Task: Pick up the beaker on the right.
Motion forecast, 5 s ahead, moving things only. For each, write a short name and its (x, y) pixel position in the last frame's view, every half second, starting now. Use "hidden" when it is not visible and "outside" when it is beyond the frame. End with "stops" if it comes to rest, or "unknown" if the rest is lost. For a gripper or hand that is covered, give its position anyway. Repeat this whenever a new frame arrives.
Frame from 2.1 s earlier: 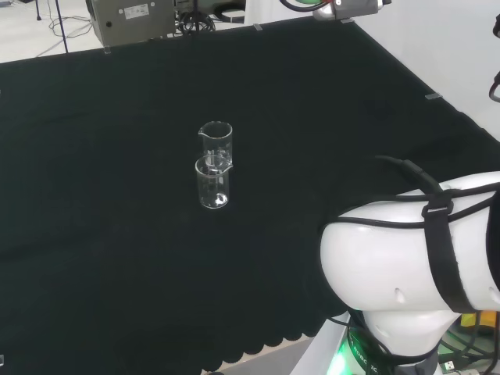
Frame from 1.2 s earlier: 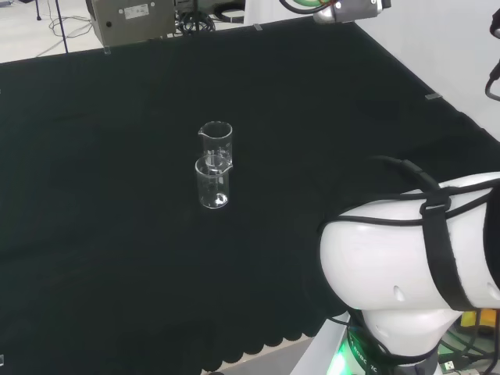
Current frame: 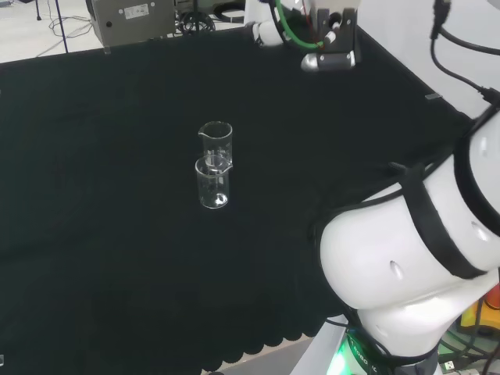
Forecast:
robot's hand: (259, 12) (246, 49) (243, 79) (244, 91) (239, 114) (239, 121) (237, 127) (231, 134) (227, 135) (221, 136) (216, 137)

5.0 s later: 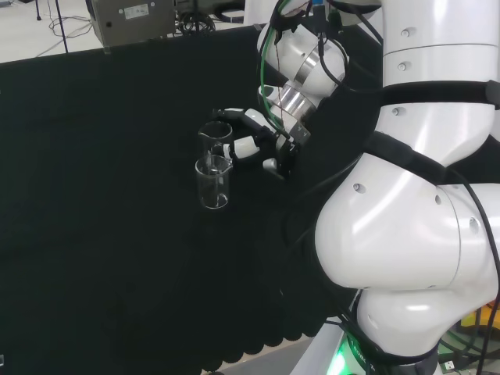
clear glass beaker: (217, 145) (217, 145) (217, 145) (217, 145) (217, 145) (217, 146) (221, 140) (233, 123) (245, 116) (260, 110) (269, 116)
robot's hand: (216, 137) (213, 136) (208, 137) (206, 139) (205, 138) (202, 140) (203, 144) (218, 117) (229, 112) (244, 109) (253, 117)

